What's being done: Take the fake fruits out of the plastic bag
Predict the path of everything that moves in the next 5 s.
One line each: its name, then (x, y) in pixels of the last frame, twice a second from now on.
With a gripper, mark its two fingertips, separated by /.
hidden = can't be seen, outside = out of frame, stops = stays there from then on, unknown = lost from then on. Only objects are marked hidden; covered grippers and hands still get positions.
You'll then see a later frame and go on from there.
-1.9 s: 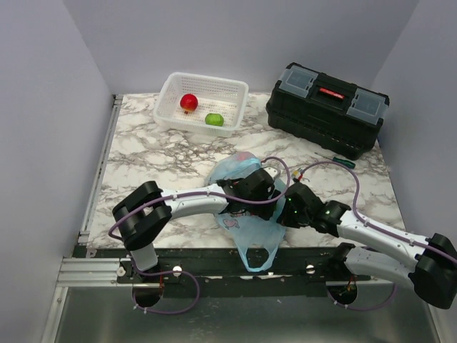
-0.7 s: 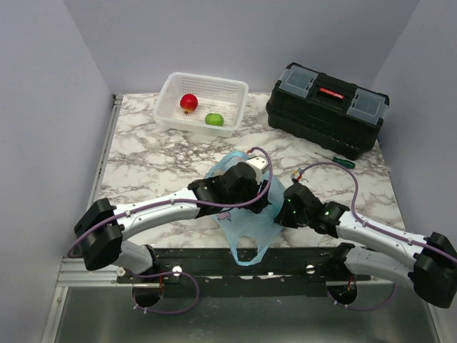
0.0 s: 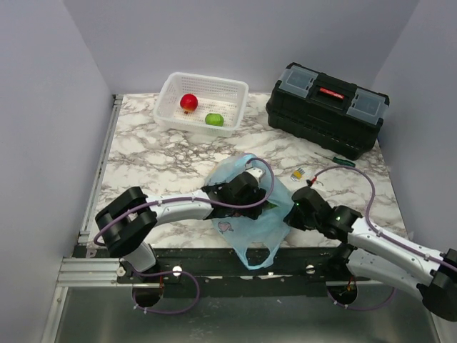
red apple: hidden (241, 209) hidden hidden (248, 212) (247, 214) (248, 213) (248, 213) (245, 213) (247, 211) (254, 200)
robot's left gripper: (247, 204)/(260, 211) (246, 200)/(266, 209) (245, 200)/(263, 208) (241, 208)/(259, 216) (240, 209)/(254, 216) (236, 231)/(241, 232) (242, 226)/(246, 227) (242, 207)/(257, 214) (241, 207)/(258, 213) (245, 206)/(258, 211) (249, 192)/(262, 198)
robot's right gripper: (285, 219)/(286, 219) (269, 210)/(290, 218) (273, 223)/(280, 225) (264, 229)/(274, 231) (258, 224)/(278, 228) (254, 223)/(273, 225) (257, 222)/(271, 224) (265, 223)/(268, 223) stops

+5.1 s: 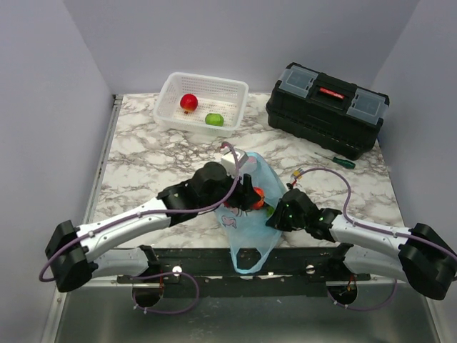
red apple: (255, 197) (220, 166) (190, 141) (189, 103) (178, 96) (177, 102) (177, 111) (184, 116) (194, 116) (200, 116) (201, 115)
robot's left gripper: (248, 191)/(260, 197) (212, 161)/(225, 166) (181, 139)/(193, 134) (180, 105)/(188, 97) (169, 89)/(181, 87) (168, 99)/(181, 95) (169, 111)/(179, 105) (168, 114)/(184, 104) (170, 113)/(186, 102) (189, 164)/(205, 159) (220, 203)/(234, 213)

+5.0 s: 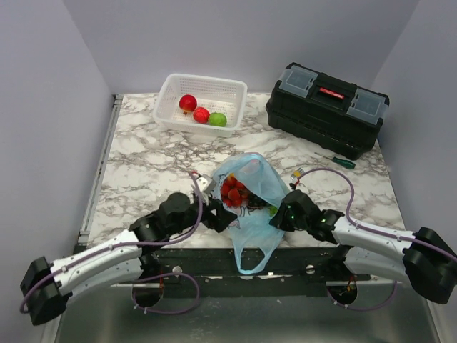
light blue plastic bag: (248, 204) (249, 204) (250, 203) (250, 203) (250, 203) (251, 203) (252, 203) (254, 203) (258, 202) (254, 204) (253, 204)
bunch of red berries: (233, 191) (233, 191) hidden hidden hidden (239, 197) (243, 200) (249, 197) (259, 195) (262, 201) (248, 182)
robot's left gripper: (223, 204)/(237, 215) (247, 197)/(256, 206) (256, 191)/(265, 198) (255, 187)/(267, 196) (258, 187)/(264, 192) (258, 186)/(258, 187) (251, 187)/(251, 187) (250, 184)/(250, 184) (256, 179)/(256, 179) (261, 183)/(261, 183) (244, 165)/(244, 165)

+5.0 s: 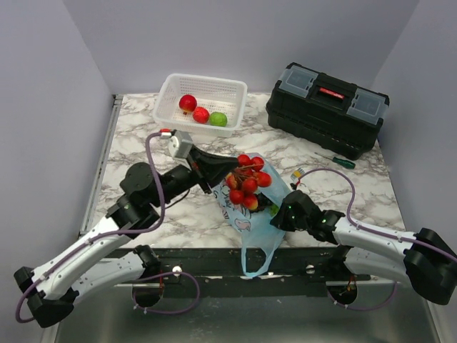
bunch of red berries: (248, 182) (191, 156) (186, 130) (204, 93) (222, 88) (224, 100) (219, 100) stops
robot's left gripper: (239, 161)/(239, 161) (177, 136)/(178, 136) (164, 119)/(164, 119) (184, 72)/(184, 72) (208, 70)/(208, 70) (207, 79)/(210, 77) (200, 86)/(209, 79) (193, 125)/(202, 119) (219, 188)/(227, 194) (252, 206)/(259, 220) (271, 205)/(275, 211)

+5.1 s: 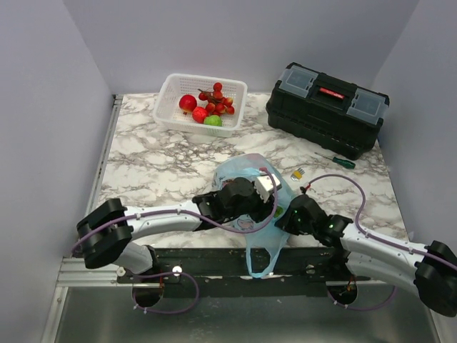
yellow fruit: hidden (239, 184) (242, 183) (246, 183) (252, 184) (251, 183) (247, 180) (243, 178) (241, 178) (241, 179) hidden
robot's left gripper: (272, 204)/(276, 210) (267, 208)/(270, 213) (262, 207)/(268, 214) (268, 204)/(273, 209) (271, 205)/(276, 210) (268, 205)/(274, 212) (267, 203)/(267, 203) (262, 193)/(262, 193) (259, 188)/(259, 188) (252, 191)/(260, 197) (255, 187)/(268, 199)

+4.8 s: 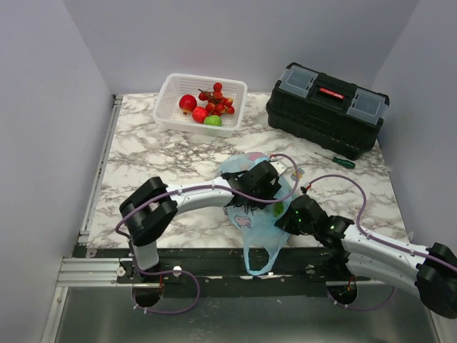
light blue plastic bag: (257, 203) (257, 203) (258, 203) (257, 202) (258, 202) (257, 203) (256, 203) (256, 203) (260, 202) (269, 198) (273, 195)
bunch of dark grapes: hidden hidden hidden hidden (258, 198) (262, 200) (227, 161) (182, 139) (170, 119) (173, 94) (171, 86)
yellow fruit: hidden hidden hidden hidden hidden hidden (241, 179) (241, 179) (246, 178) (257, 174) (263, 170)
small green fruit piece: (278, 209) (278, 209) (278, 209) (278, 208) (278, 208) (278, 209) (278, 209) (278, 209) (283, 208) (293, 204) (296, 203)
robot's left gripper: (254, 189)/(265, 199) (257, 190)/(269, 202) (263, 197)/(266, 200) (264, 193)/(267, 195) (263, 194)/(265, 196) (262, 198)/(264, 201) (231, 164)/(233, 166) (176, 135)/(179, 135) (174, 128)/(175, 126) (172, 88)/(174, 86) (169, 82)/(171, 80)
robot's right gripper: (277, 224)/(278, 224) (276, 224)/(277, 224) (276, 223)/(277, 224) (276, 223)/(277, 224) (276, 223)/(277, 224) (276, 223)/(277, 224) (276, 223)/(277, 224) (276, 223)/(277, 224) (278, 223)/(279, 223) (290, 218)/(291, 219) (295, 218)/(295, 218)

